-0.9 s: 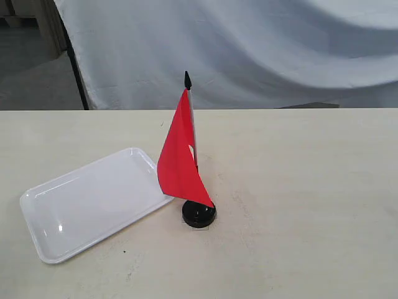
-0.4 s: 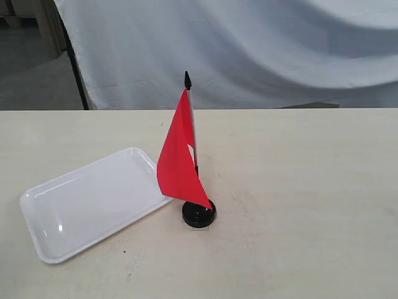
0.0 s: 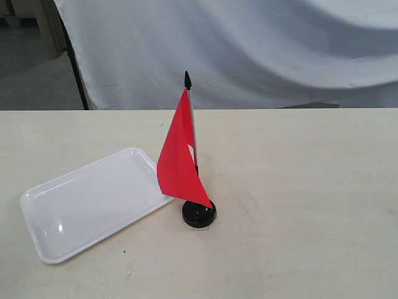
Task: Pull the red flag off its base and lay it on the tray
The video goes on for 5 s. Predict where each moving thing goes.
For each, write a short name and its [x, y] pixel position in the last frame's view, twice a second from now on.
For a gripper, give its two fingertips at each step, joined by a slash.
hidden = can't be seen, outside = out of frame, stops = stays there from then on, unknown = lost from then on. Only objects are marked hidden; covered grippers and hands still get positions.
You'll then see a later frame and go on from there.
red flag with pole: [182, 153] [182, 153] [182, 153] [182, 153] [182, 153] [182, 153] [147, 138] [112, 123] [98, 181] [116, 190] [121, 191]
robot's right gripper: outside outside [274, 144]/[274, 144] [216, 177]/[257, 150] [171, 187]/[214, 149] [171, 179]/[207, 154] [185, 148]/[187, 146] [148, 138]/[149, 135] [115, 164]/[114, 161] [128, 179]/[123, 169] [137, 188]/[128, 160]

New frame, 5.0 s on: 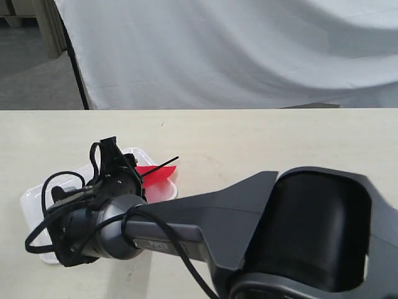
robot's right gripper: [137, 188]/[128, 160] [122, 182]/[125, 154] [149, 174]/[149, 173] [302, 135]/[302, 135] outside outside outside outside outside stops

